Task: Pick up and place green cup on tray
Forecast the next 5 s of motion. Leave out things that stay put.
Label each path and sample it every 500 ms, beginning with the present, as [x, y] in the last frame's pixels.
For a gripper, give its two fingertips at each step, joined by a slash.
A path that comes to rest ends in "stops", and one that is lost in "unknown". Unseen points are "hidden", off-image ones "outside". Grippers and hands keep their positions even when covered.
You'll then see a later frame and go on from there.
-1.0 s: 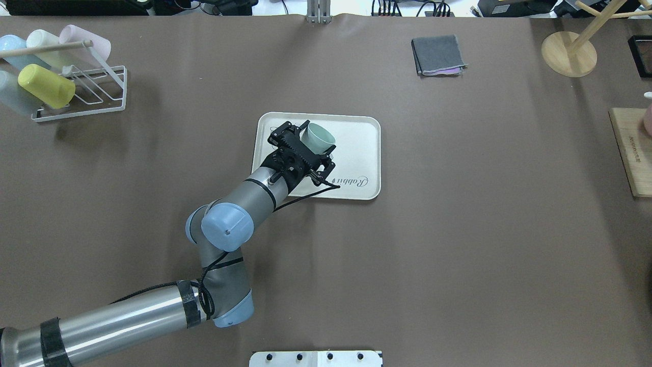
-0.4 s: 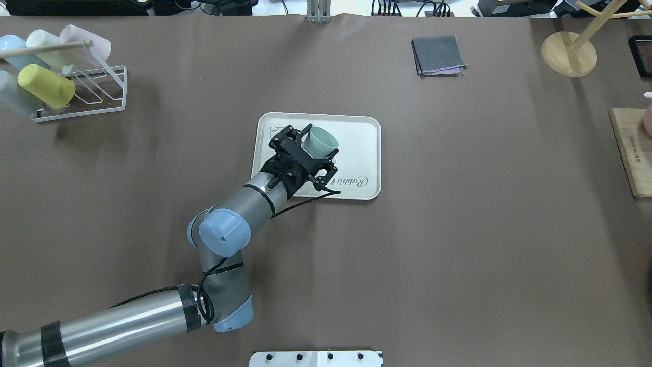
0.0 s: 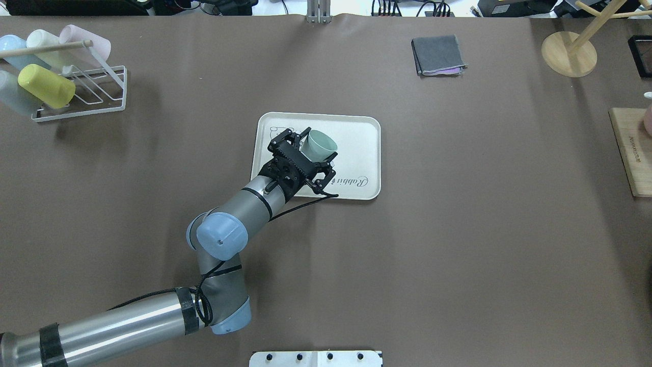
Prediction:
robot's left gripper: [310, 131]/[334, 153] [308, 132]/[332, 155] [306, 135]/[330, 158] [305, 138]/[329, 161] [304, 139]/[328, 162] [302, 139]/[327, 163] [303, 136]/[332, 162] [305, 113]/[336, 140] [247, 59]/[280, 85] [147, 23]/[182, 41] [34, 38]/[68, 43]

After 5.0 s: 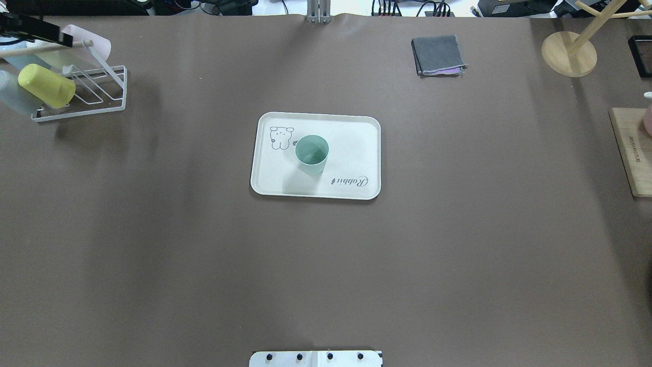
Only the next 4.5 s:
robot's left gripper: [29, 39]/[64, 43] outside outside outside outside outside outside outside outside outside

